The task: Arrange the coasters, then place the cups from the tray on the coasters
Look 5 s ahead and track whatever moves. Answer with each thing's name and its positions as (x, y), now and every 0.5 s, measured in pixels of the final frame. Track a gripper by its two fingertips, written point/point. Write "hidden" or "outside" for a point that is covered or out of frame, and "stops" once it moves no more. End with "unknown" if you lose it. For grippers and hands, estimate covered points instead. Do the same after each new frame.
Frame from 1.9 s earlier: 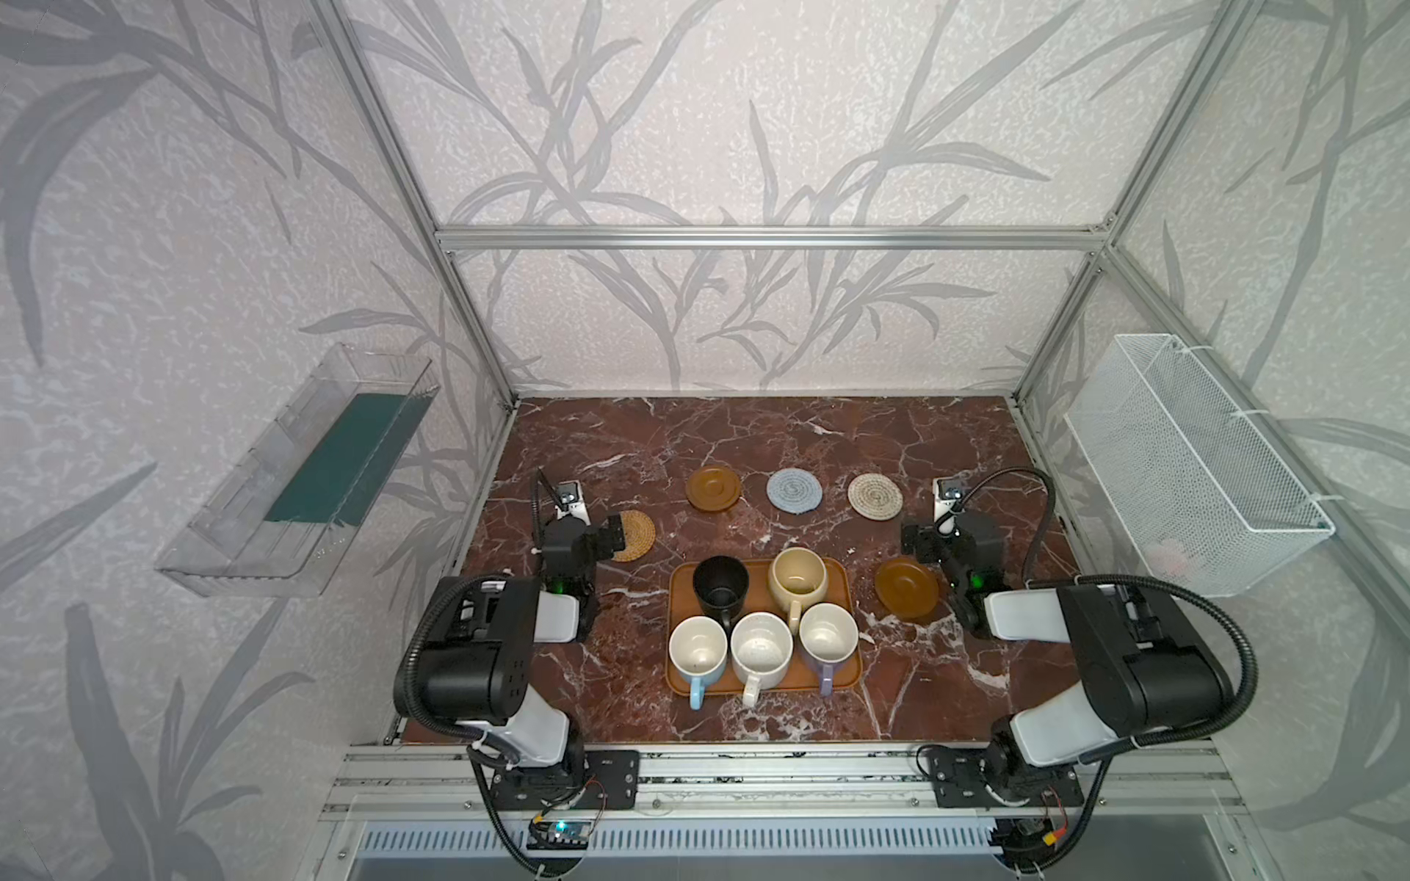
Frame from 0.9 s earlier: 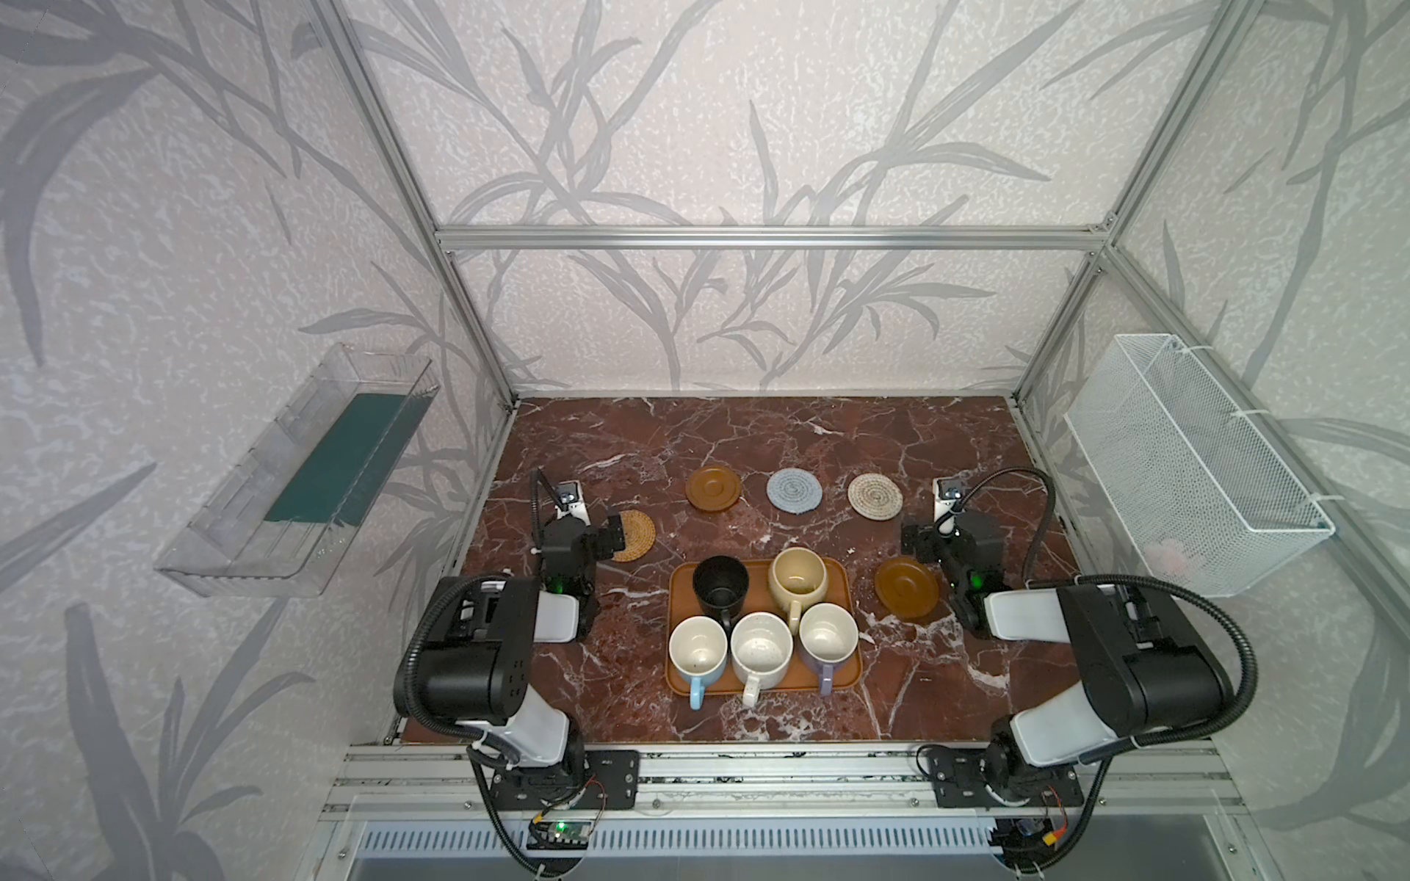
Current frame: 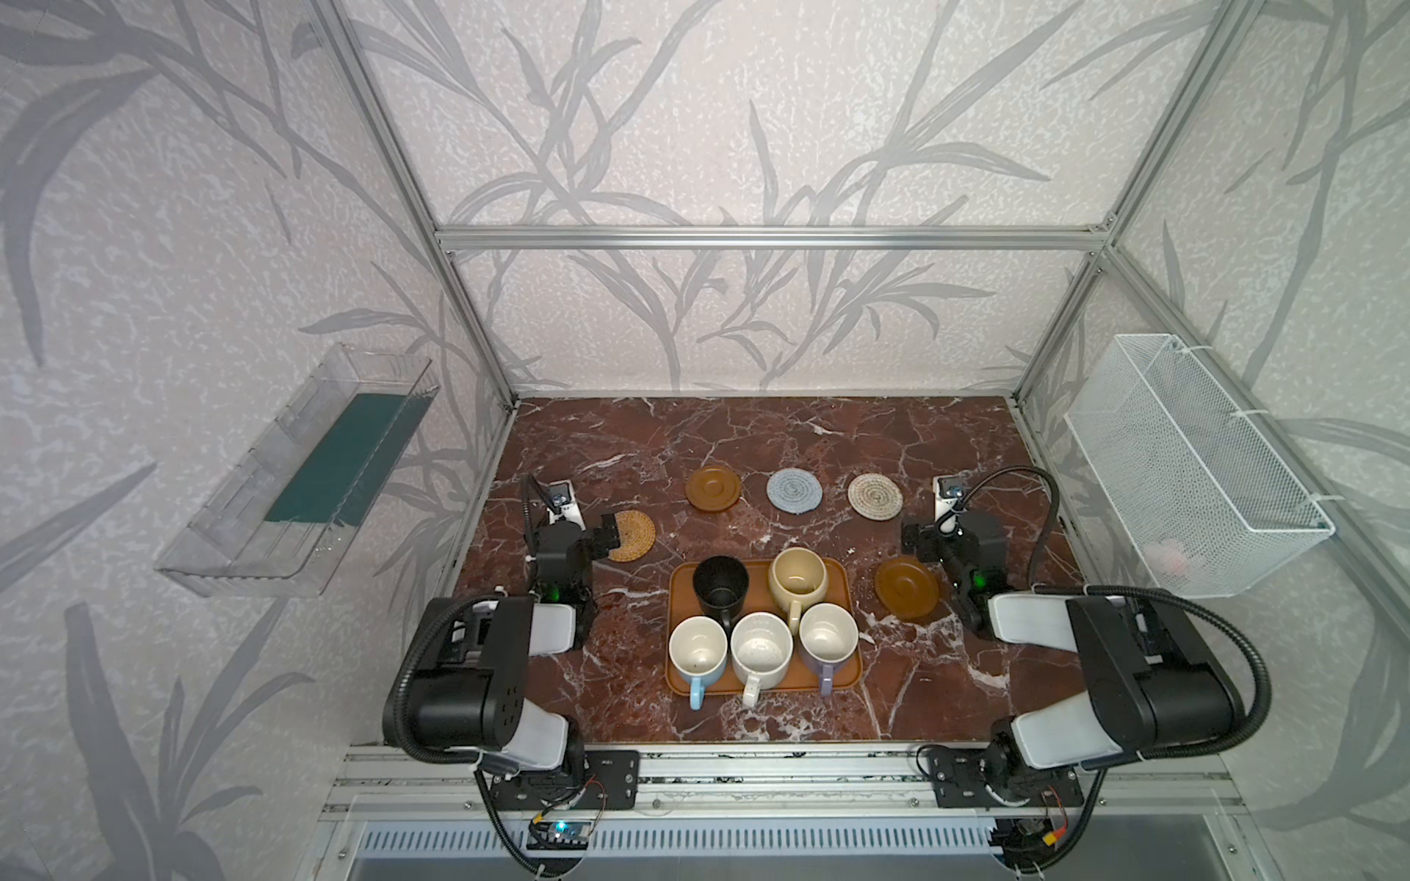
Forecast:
tan woven coaster: (626, 535) (626, 535) (626, 535) (626, 535) (626, 535) (626, 535) (628, 531) (641, 511) stops
robot's left gripper: (544, 516)/(600, 506) (524, 475)/(581, 455) (571, 474)/(616, 450) (593, 496)/(637, 470) (606, 535)/(650, 515) (618, 546)/(657, 535) (626, 539)/(661, 530) (640, 516)/(668, 509) (639, 514)/(673, 505) (626, 473)/(666, 456) (643, 485)/(685, 463)
robot's right gripper: (904, 513)/(958, 508) (905, 496)/(959, 494) (900, 478)/(954, 476) (852, 482)/(904, 471) (779, 492)/(828, 474) (776, 492)/(824, 474) (771, 501)/(816, 479) (772, 501)/(817, 479) (773, 503)/(819, 480) (786, 483)/(835, 463) (797, 475)/(846, 458)

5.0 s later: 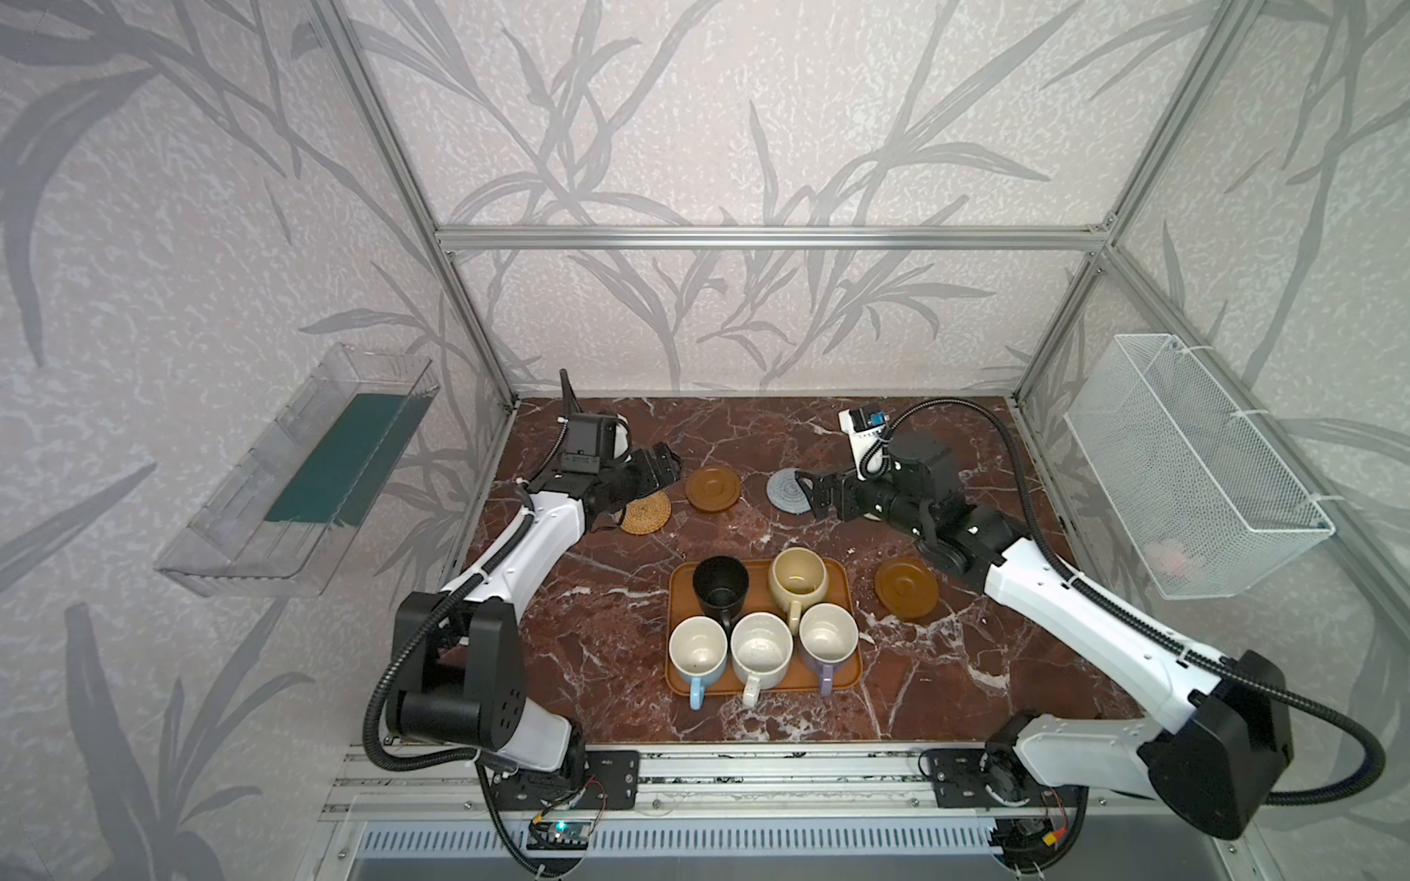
robot's left gripper: (640, 485)/(682, 463) (680, 485)/(720, 470) (686, 486)/(713, 481) (682, 478)/(705, 476) (687, 487)/(707, 486) (681, 498)/(699, 498) (676, 508)/(694, 507) (673, 508)/(693, 507) (668, 510)/(698, 508) (672, 487)/(706, 479) (661, 486)/(711, 471)
robot's right gripper: (797, 475)/(846, 457) (786, 486)/(834, 469) (775, 488)/(821, 471) (771, 488)/(815, 469) (771, 489)/(815, 468) (770, 488)/(815, 469) (770, 489)/(814, 470) (768, 490)/(812, 472) (768, 490)/(811, 474) (768, 493)/(812, 478) (782, 483)/(829, 476)

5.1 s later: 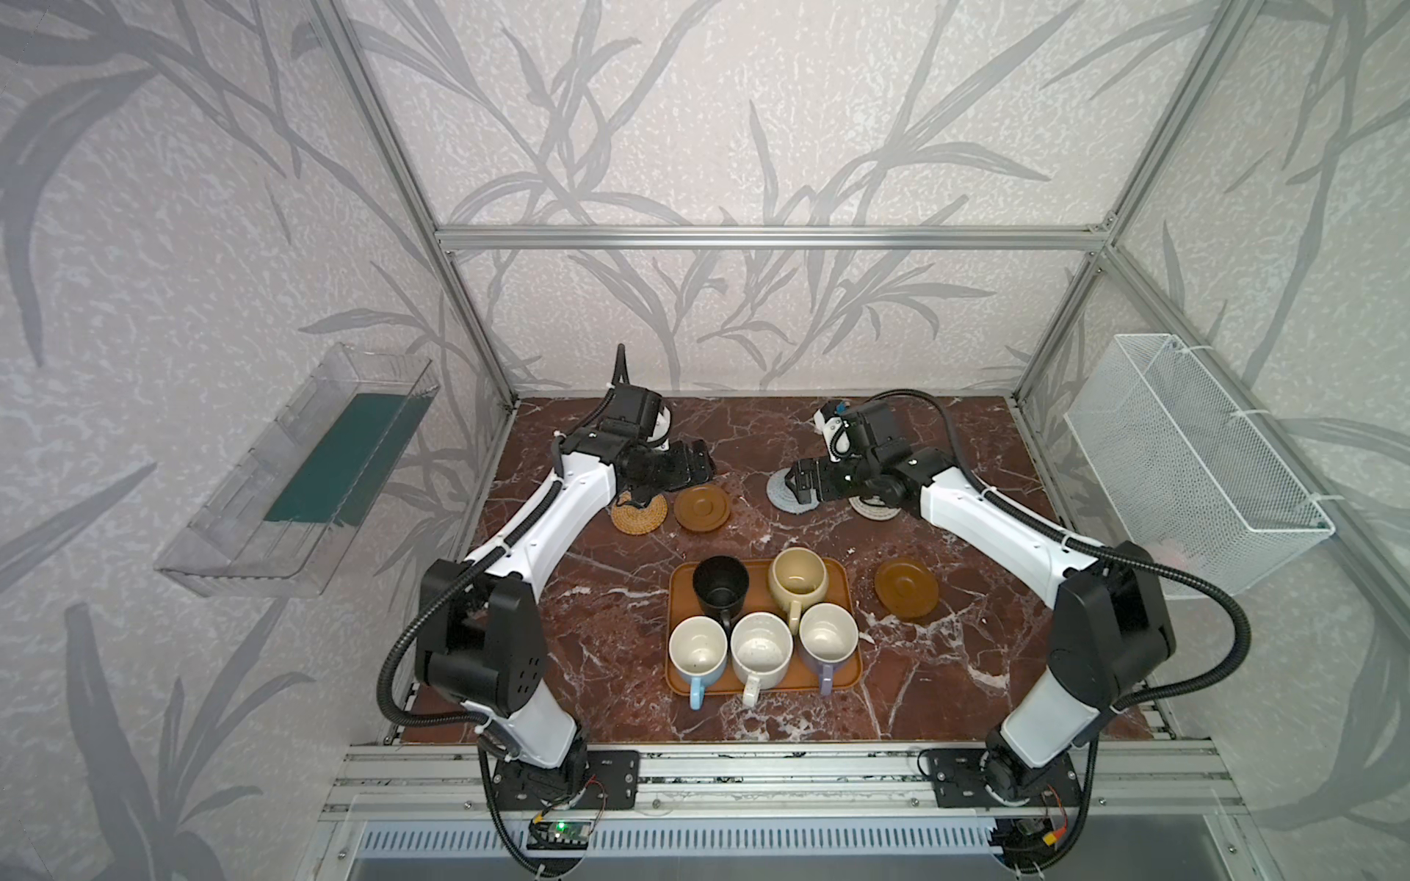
blue-grey coaster: (793, 489) (793, 489) (793, 489) (793, 489) (793, 489) (789, 492) (772, 501) stops
robot's left gripper: (668, 486)/(716, 470) (684, 485)/(728, 467) stops
robot's right gripper: (785, 481)/(832, 475) (801, 487)/(833, 488) (807, 493)/(829, 494) (807, 488)/(823, 489) (808, 493)/(822, 492) (805, 493)/(819, 491) (782, 506)/(794, 503) stops

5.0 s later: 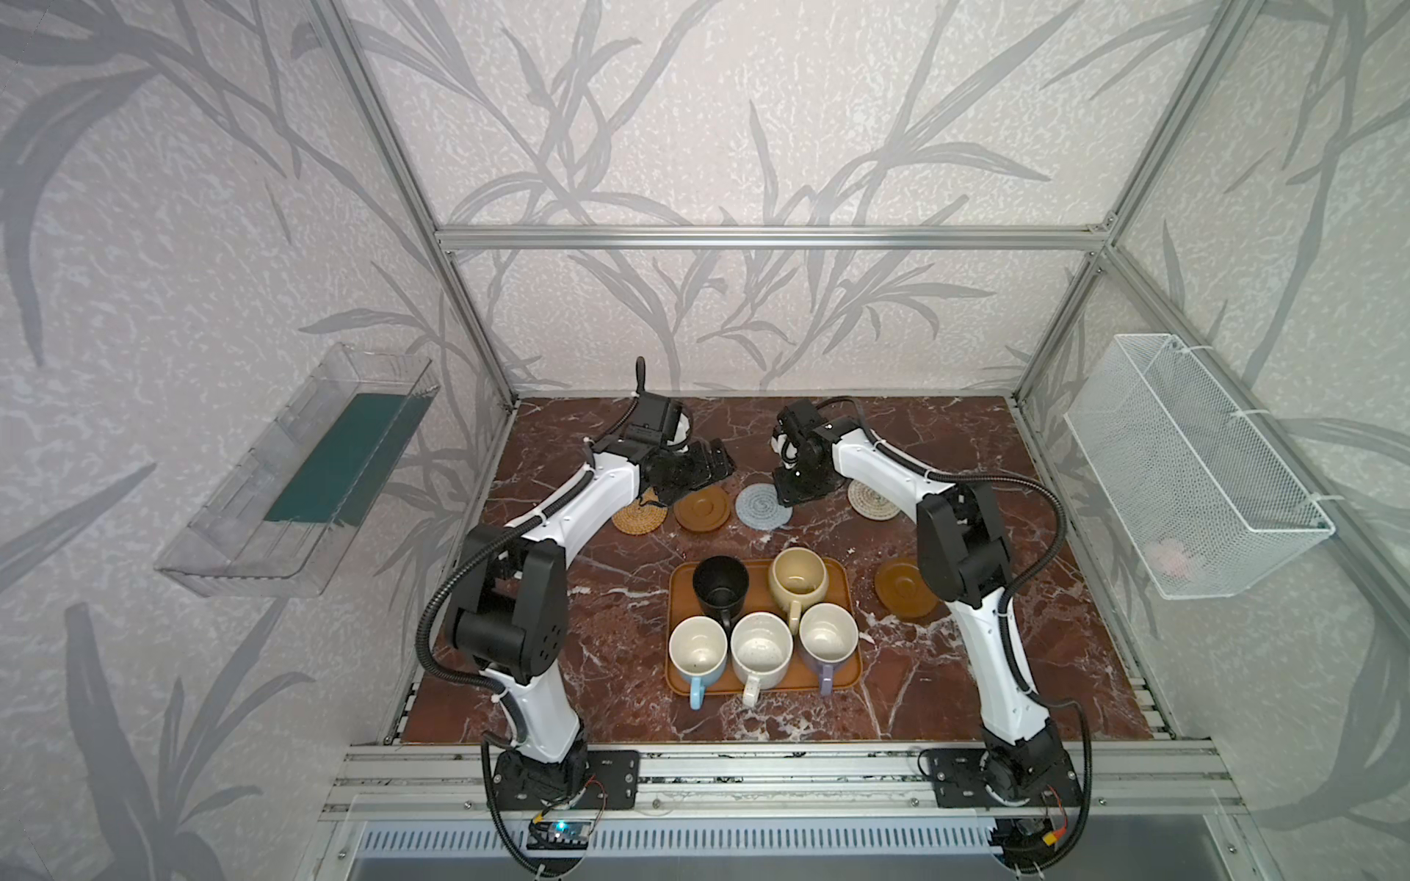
cream woven coaster: (875, 496) (875, 496) (875, 496) (875, 496) (875, 496) (875, 496) (875, 496) (875, 496) (870, 498) (846, 509) (833, 509)
robot's left gripper: (692, 487)/(736, 467) (696, 480)/(739, 459) (715, 471)/(760, 457) (739, 480)/(786, 467) (754, 465)/(799, 452) (762, 465)/(805, 453) (773, 471)/(814, 459) (779, 473)/(820, 462) (779, 477)/(820, 467) (773, 486)/(815, 477) (767, 487)/(810, 478)
robot's right gripper: (776, 502)/(794, 498) (775, 482)/(823, 471) (826, 488)/(878, 470) (864, 494)/(915, 489) (877, 489)/(923, 489) (881, 490)/(912, 492) (881, 489)/(904, 491) (882, 495)/(900, 495) (877, 498)/(894, 498) (853, 507)/(870, 505) (839, 511)/(855, 508)

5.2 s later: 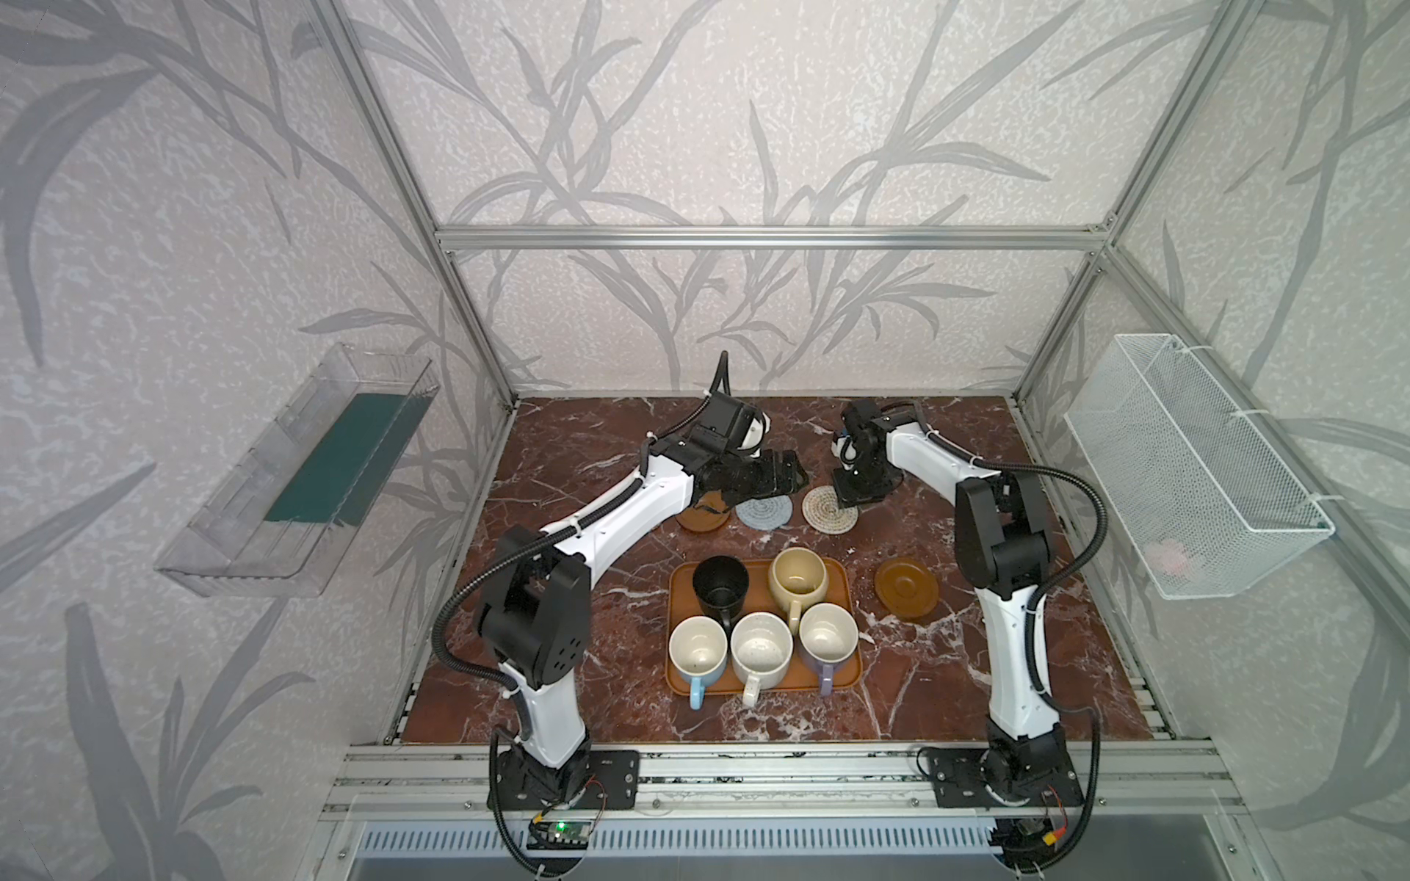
brown wooden coaster: (906, 586) (906, 586) (906, 586) (906, 586) (906, 586) (906, 586) (906, 586) (906, 586) (903, 578) (898, 561) (896, 544)
robot's left gripper: (765, 490)/(809, 481) (765, 490)/(808, 481) (758, 466)/(804, 457) (748, 479)/(794, 469) (737, 491)/(782, 481) (756, 511)/(802, 500) (755, 518)/(803, 512) stops
robot's right gripper: (839, 506)/(855, 504) (836, 506)/(853, 503) (832, 491)/(873, 482) (857, 503)/(915, 493) (883, 551)/(940, 553) (904, 577)/(961, 590) (915, 591)/(954, 601) (912, 592)/(946, 601) (908, 576)/(936, 583) (902, 558)/(929, 565) (900, 540)/(926, 547)

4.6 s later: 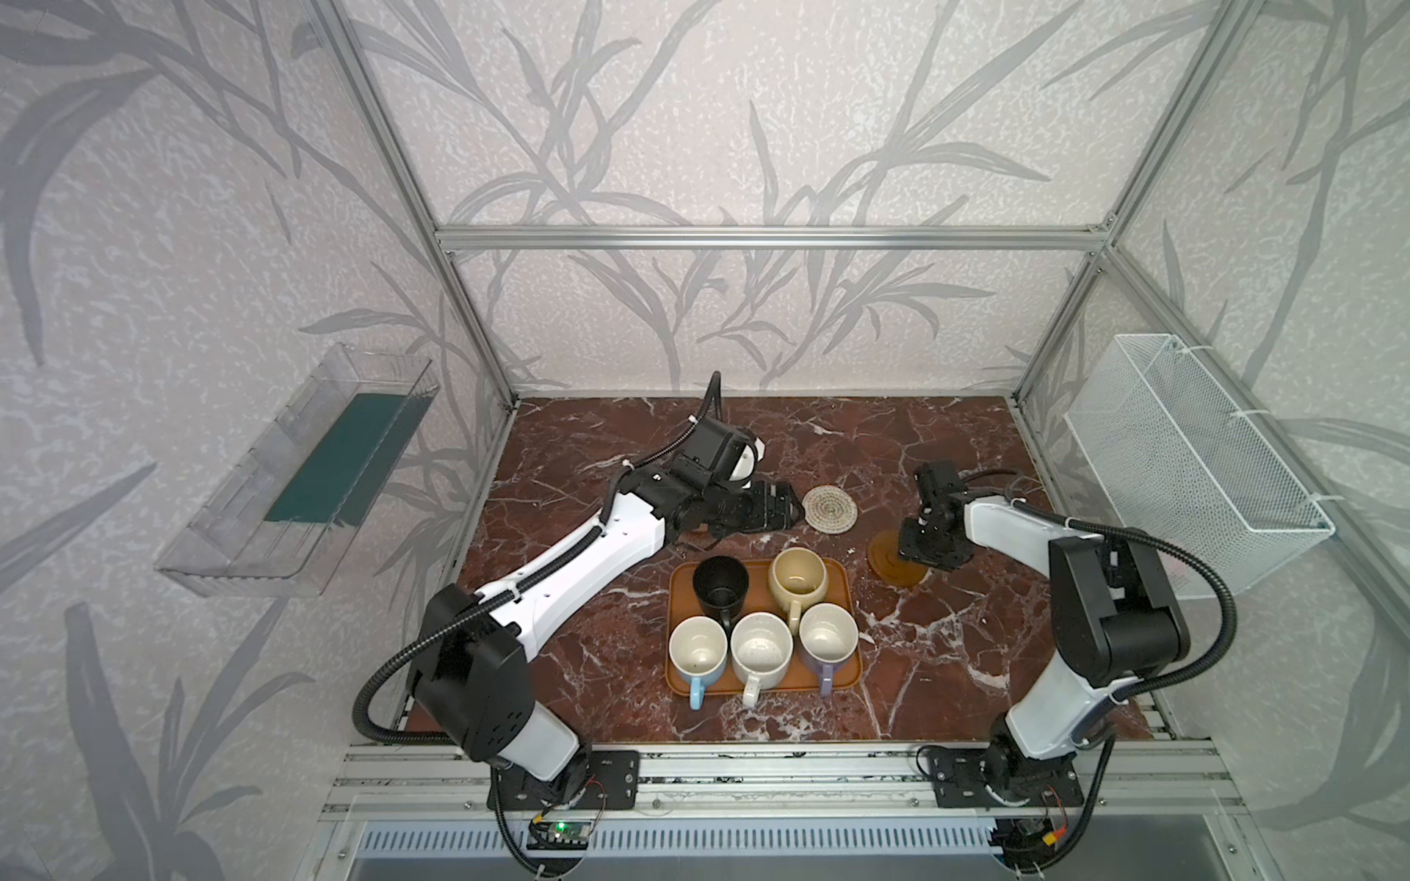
brown wooden coaster: (897, 557) (895, 541) (894, 526) (892, 517) (892, 513) (892, 512) (892, 511) (892, 511) (892, 511) (892, 511) hidden
robot's left gripper: (756, 520)/(804, 515) (757, 521)/(804, 514) (759, 523)/(806, 516) (762, 521)/(809, 514) (762, 521)/(809, 514) (765, 518)/(812, 511) (765, 518)/(812, 510) (766, 515)/(813, 507) (750, 502)/(799, 496) (722, 499)/(774, 499) (706, 522)/(760, 520)
robot's right gripper: (902, 554)/(928, 561) (901, 537)/(927, 544) (898, 523)/(923, 529) (898, 516)/(923, 523) (897, 511)/(922, 518) (896, 511)/(921, 517) (895, 509)/(921, 515) (893, 502)/(924, 510) (880, 477)/(931, 487) (865, 475)/(908, 478) (828, 498)/(874, 493)

